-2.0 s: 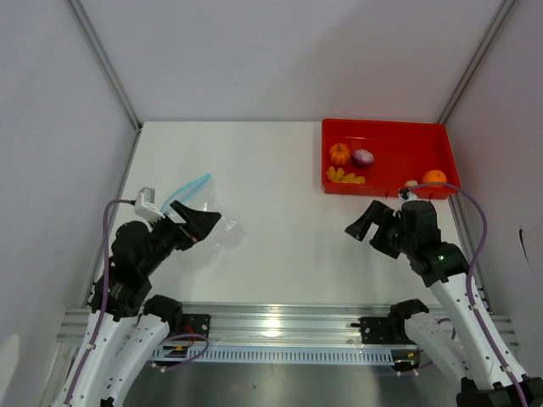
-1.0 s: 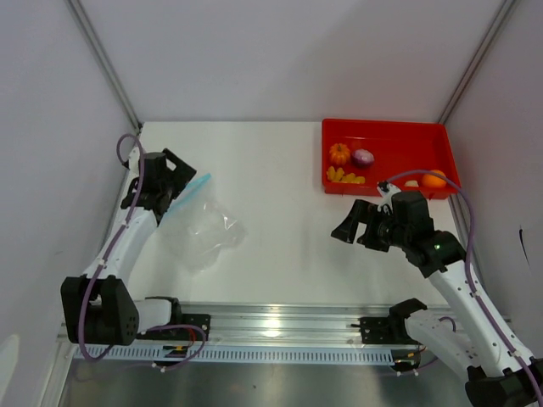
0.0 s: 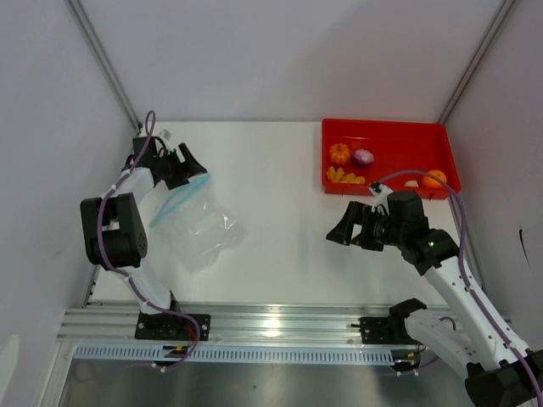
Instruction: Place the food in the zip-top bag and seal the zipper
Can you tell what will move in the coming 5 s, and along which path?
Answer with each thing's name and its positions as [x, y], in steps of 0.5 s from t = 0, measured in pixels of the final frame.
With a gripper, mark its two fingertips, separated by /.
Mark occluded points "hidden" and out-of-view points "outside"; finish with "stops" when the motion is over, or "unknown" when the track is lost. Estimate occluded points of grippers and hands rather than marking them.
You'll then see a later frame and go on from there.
clear zip-top bag with blue zipper: [199, 223] [201, 231] [204, 241] [204, 241] [204, 241] [204, 241] [201, 243] [201, 243] [220, 229] [251, 209] [276, 208]
robot's left gripper: [189, 181]/[205, 171] [193, 187]/[203, 183] [212, 193]/[212, 193] [214, 203]/[222, 201] [197, 190]/[209, 186] [199, 200]/[207, 197] [199, 205]/[210, 200] [200, 208]/[211, 203] [208, 207]/[214, 203] [230, 195]/[239, 190] [256, 163]/[267, 171]
robot's right gripper: [328, 236]/[350, 240] [328, 237]/[350, 240] [326, 236]/[349, 240] [324, 235]/[346, 238] [273, 226]/[295, 226] [232, 232]/[252, 230] [215, 241]/[232, 238] [217, 246]/[224, 245] [229, 239]/[229, 239] [269, 212]/[269, 212] [289, 218]/[289, 218]

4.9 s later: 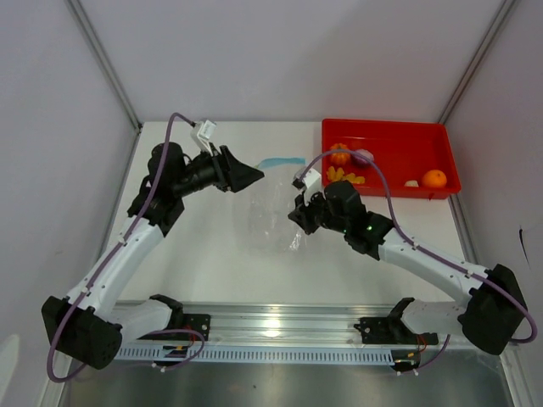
clear zip-top bag with blue zipper: [277, 205] [272, 219] [275, 219] [278, 219] [279, 221] [279, 222] [278, 222] [281, 219] [276, 213] [280, 225] [286, 239]
robot's left gripper: [252, 169]/[263, 173] [276, 154]/[283, 165] [281, 178]/[282, 186] [279, 170]/[283, 180] [281, 170]/[284, 179] [282, 175]/[284, 185] [286, 174]/[286, 180] [281, 185]/[281, 185] [277, 184]/[277, 184] [281, 211]/[281, 211] [281, 221]/[281, 221]
robot's right gripper: [288, 216]/[288, 216] [288, 228]/[288, 228] [292, 225]/[292, 225] [293, 227]/[293, 227] [294, 227]/[294, 227] [296, 229]/[296, 229] [296, 228]/[296, 228] [297, 226]/[299, 223] [310, 216]/[335, 210] [324, 183]/[349, 181] [286, 191]/[307, 179]

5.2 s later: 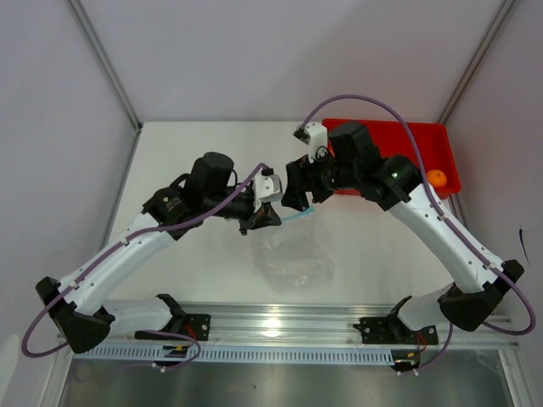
clear zip-top bag with blue zipper: [288, 244] [287, 253] [287, 246] [299, 221] [295, 209] [290, 206] [286, 195] [276, 191] [265, 201] [258, 207] [260, 208]
robot's left gripper: [282, 222]/[282, 222] [282, 228]/[282, 228] [282, 216]/[286, 234] [262, 182]/[284, 203] [257, 206]/[280, 206] [266, 219]/[281, 216] [265, 201]/[265, 201] [261, 192]/[261, 192] [254, 188]/[254, 188] stops
robot's right gripper: [282, 202]/[301, 189] [280, 222]/[294, 211] [291, 218]/[291, 218] [310, 203]/[310, 203] [308, 199]/[308, 199] [308, 200]/[308, 200] [296, 202]/[318, 197] [295, 174]/[323, 167] [331, 146]/[358, 151] [342, 143]/[367, 152] [349, 149]/[374, 154]

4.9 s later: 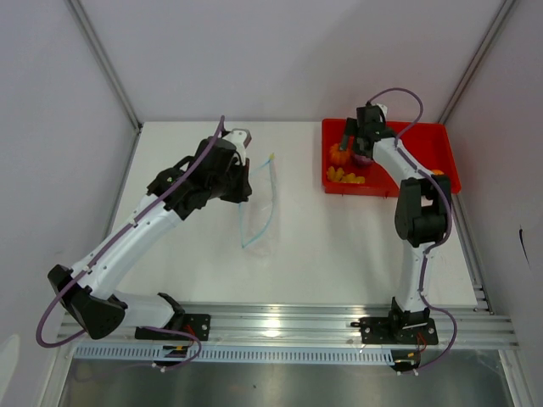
clear zip-top bag with blue zipper: [260, 208] [261, 208] [263, 208] [265, 210] [268, 212] [270, 213] [264, 216] [260, 220] [270, 218] stops
purple onion: [363, 158] [363, 158] hidden hidden [317, 149] [283, 188] [275, 204] [270, 222] [259, 236] [265, 235] [269, 237]
robot's left gripper: [250, 190]/[250, 190] [253, 191]/[253, 191] [254, 191]/[254, 191] [257, 193]/[257, 193] [261, 194]/[261, 194] [267, 196]/[267, 196] [265, 199]/[265, 199] [264, 196]/[264, 196] [264, 198]/[264, 198] [266, 199]/[266, 199] [266, 203]/[266, 203]
robot's right gripper: [349, 148]/[374, 153] [355, 155]/[379, 162] [354, 160]/[371, 166] [348, 159]/[368, 164] [311, 159]/[333, 155] [272, 210]/[285, 195] [268, 215]/[283, 201] [271, 221]/[294, 206] [287, 176]/[315, 168] [334, 126]/[360, 132] [334, 131]/[357, 140]

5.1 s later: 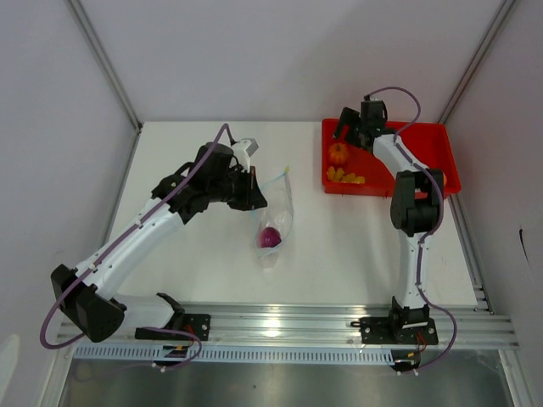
small orange pumpkin: [339, 153] [339, 155] [339, 156] [344, 151] [340, 143] [295, 166] [281, 200] [278, 215] [280, 222] [284, 227] [275, 221]
robot's right gripper: [333, 136]/[355, 144] [329, 149]/[349, 157] [330, 150]/[346, 157] [335, 150]/[352, 156] [341, 120]/[361, 127] [282, 162]/[305, 155] [263, 207]/[287, 193] [266, 217]/[289, 203] [272, 214]/[298, 202] [278, 197]/[309, 185] [343, 123]/[375, 127]

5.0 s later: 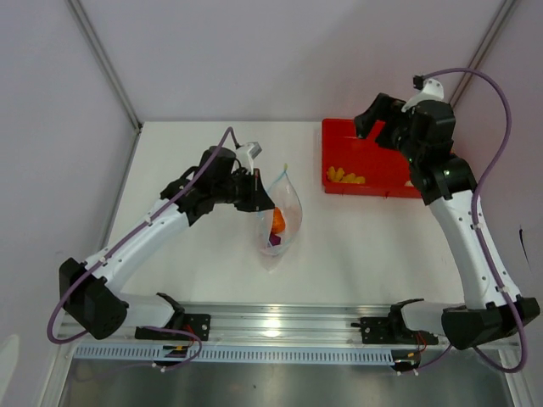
clear zip-top bag with blue zipper: [280, 219] [280, 223] [280, 227] [280, 229] stops
purple onion: [271, 240] [272, 245] [272, 250] [271, 251] [271, 251] [271, 252] [272, 253] [272, 254] [272, 255] [271, 257] [271, 259]
small orange pumpkin: [274, 220] [279, 226] [282, 230] [282, 231] [282, 232] [282, 233] [282, 234] [282, 234] [281, 234] [279, 234] [277, 231]
round orange fruit: hidden hidden [434, 180] [434, 179] [431, 178] [429, 176] [386, 158] [322, 154] [296, 194] [292, 221] [294, 229]
robot's right gripper: [356, 119]/[387, 127] [416, 146]/[439, 166] [430, 173]/[452, 191] [429, 162]/[451, 179] [424, 170]/[443, 184] [424, 170]/[440, 180] [399, 152]/[416, 160] [313, 155]/[335, 154] [276, 207]/[297, 199] [287, 228]/[308, 221] [287, 229]/[310, 221]

